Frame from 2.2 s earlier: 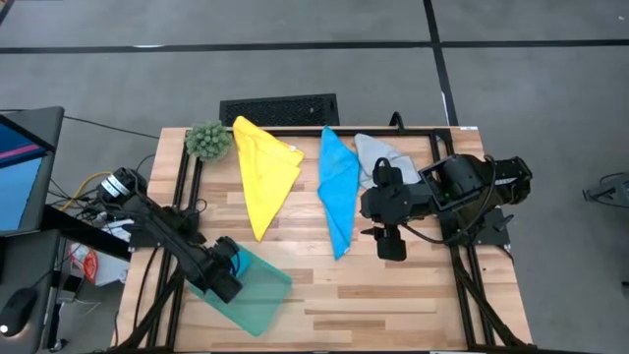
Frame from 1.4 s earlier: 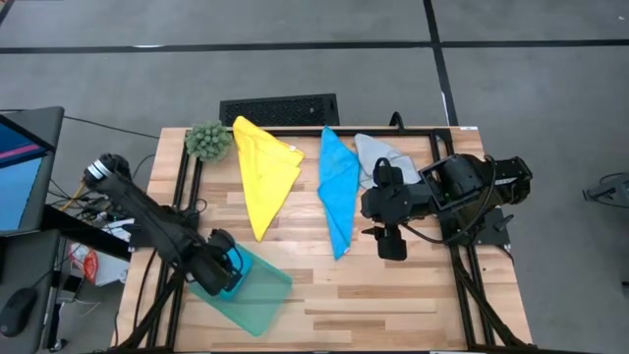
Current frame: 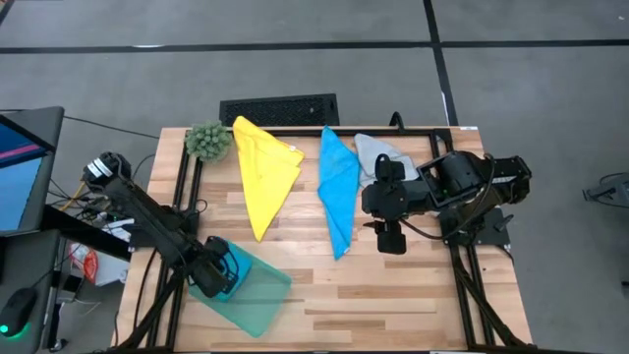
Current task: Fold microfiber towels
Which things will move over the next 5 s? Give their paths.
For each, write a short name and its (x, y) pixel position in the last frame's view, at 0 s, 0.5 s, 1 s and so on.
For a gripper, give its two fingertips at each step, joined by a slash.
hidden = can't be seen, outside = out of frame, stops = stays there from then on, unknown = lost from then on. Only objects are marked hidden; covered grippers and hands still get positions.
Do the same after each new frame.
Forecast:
robot's left gripper: (219, 276)/(219, 276) (220, 258)/(220, 258) (222, 263)/(222, 263) (219, 268)/(219, 268) (201, 282)/(201, 282) (205, 292)/(205, 292) (231, 271)/(231, 271) (264, 219)/(272, 224) (295, 186)/(303, 191) (311, 182)/(319, 186) (316, 187)/(324, 192)
robot's right gripper: (366, 225)/(365, 204) (366, 224)/(366, 203) (366, 221)/(366, 200) (366, 220)/(366, 199) (368, 217)/(368, 195) (368, 216)/(368, 194) (368, 214)/(368, 193) (363, 208)/(369, 192) (347, 227)/(357, 217) (349, 232)/(359, 221) (358, 235)/(369, 224)

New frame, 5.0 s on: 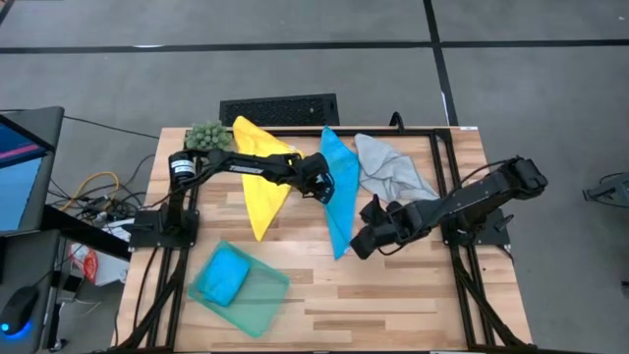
blue towel with white tag: (339, 187) (339, 187) (339, 187) (339, 187) (339, 187) (340, 186) (340, 193) (340, 206) (340, 214) (340, 219) (340, 224)
robot's left gripper: (316, 187)/(324, 192) (323, 191)/(324, 192) (329, 188)/(329, 188) (335, 179)/(335, 179) (333, 179)/(334, 179) (329, 182)/(329, 182) (307, 176)/(307, 176) (302, 186)/(302, 186) (301, 138)/(301, 138) (301, 139)/(301, 139) (294, 227)/(294, 227)
robot's right gripper: (358, 235)/(369, 224) (360, 237)/(371, 226) (355, 240)/(366, 230) (349, 242)/(359, 233) (337, 252)/(347, 243) (337, 246)/(338, 246) (357, 240)/(357, 240) (390, 217)/(391, 216) (392, 152)/(392, 152) (400, 139)/(400, 139) (389, 240)/(389, 240)

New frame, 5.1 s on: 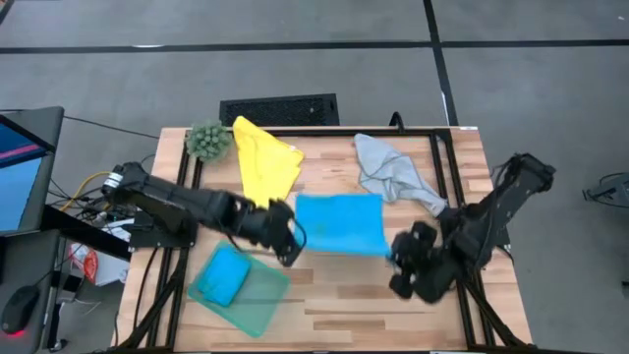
blue towel with white tag: (340, 225) (335, 253) (336, 251) (336, 249) (336, 248) (335, 247) (334, 247) (334, 247) (334, 247) (336, 246) (339, 244)
robot's left gripper: (293, 244)/(293, 244) (285, 263)/(285, 263) (292, 236)/(292, 236) (291, 232)/(291, 232) (293, 228)/(293, 228) (298, 229)/(300, 230) (298, 224)/(302, 227) (299, 222)/(303, 226) (298, 222)/(303, 225) (300, 224)/(304, 227) (301, 214)/(305, 217)
robot's right gripper: (389, 260)/(389, 259) (379, 269)/(379, 269) (379, 247)/(379, 246) (377, 244)/(378, 243) (376, 238)/(377, 235) (378, 238)/(382, 232) (376, 235)/(379, 222) (375, 226)/(378, 214) (376, 223)/(376, 220) (380, 225)/(380, 225) (386, 222)/(386, 222)

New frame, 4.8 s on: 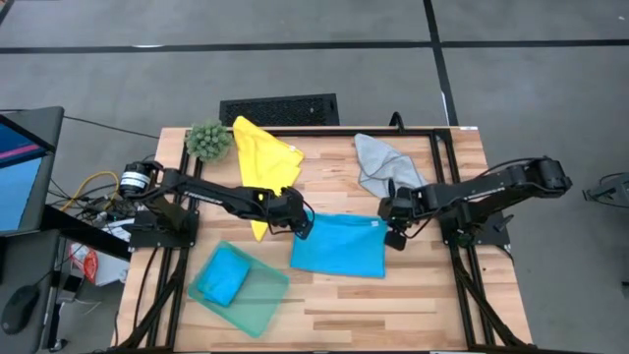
small folded blue towel: (224, 275) (224, 275) (224, 275) (224, 275) (224, 275) (224, 275) (222, 278) (215, 286) stops
translucent green tray: (239, 288) (239, 288) (239, 288) (239, 288) (239, 288) (239, 288) (235, 292) (225, 303) stops
robot's left gripper: (302, 217)/(306, 220) (306, 214)/(310, 217) (318, 225)/(319, 227) (313, 225)/(313, 225) (311, 223)/(311, 223) (309, 237)/(309, 237) (290, 258)/(290, 258) (273, 274)/(273, 274) (291, 257)/(291, 257) (288, 259)/(288, 259) (294, 261)/(294, 261)
robot's right gripper: (388, 224)/(388, 224) (384, 218)/(386, 215) (375, 224)/(378, 216) (376, 229)/(378, 223) (373, 224)/(375, 219) (371, 259)/(373, 253) (372, 276)/(374, 270) (372, 274)/(373, 268) (370, 268)/(372, 262) stops

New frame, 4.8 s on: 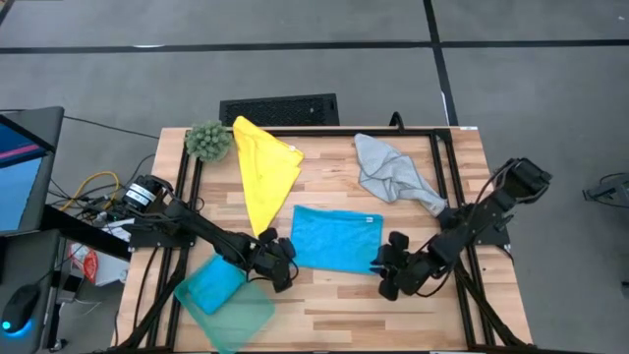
blue towel with white tag: (336, 240) (336, 240) (336, 240) (336, 240) (336, 240) (336, 242) (337, 243) (341, 239) (343, 231) stops
robot's left gripper: (293, 261)/(293, 261) (294, 262)/(294, 262) (294, 262)/(294, 262) (296, 263)/(294, 272) (292, 257)/(290, 270) (288, 262)/(287, 269) (290, 266)/(290, 266) (297, 252)/(297, 252) (304, 222)/(304, 222) (304, 217)/(304, 217) (305, 214)/(305, 214)
robot's right gripper: (369, 269)/(371, 263) (372, 276)/(373, 264) (373, 277)/(375, 265) (373, 276)/(375, 264) (373, 276)/(375, 264) (374, 276)/(376, 266) (375, 276)/(375, 275) (381, 259)/(382, 258) (383, 235)/(383, 234) (382, 224)/(383, 222) (385, 223)/(389, 217)

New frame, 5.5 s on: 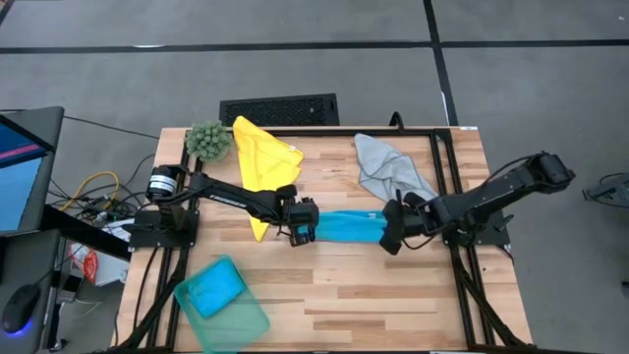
robot's left gripper: (302, 215)/(302, 215) (299, 212)/(299, 212) (293, 209)/(293, 209) (292, 209)/(292, 209) (293, 208)/(293, 208) (293, 207)/(293, 207) (293, 208)/(293, 208) (291, 207)/(291, 208) (287, 211)/(287, 211) (284, 209)/(287, 216) (305, 206)/(307, 210)
robot's right gripper: (382, 228)/(388, 217) (386, 225)/(393, 215) (375, 224)/(379, 214) (375, 223)/(379, 212) (375, 224)/(377, 216) (373, 224)/(374, 219) (369, 218)/(369, 217) (368, 214)/(368, 213) (368, 213)/(369, 211) stops

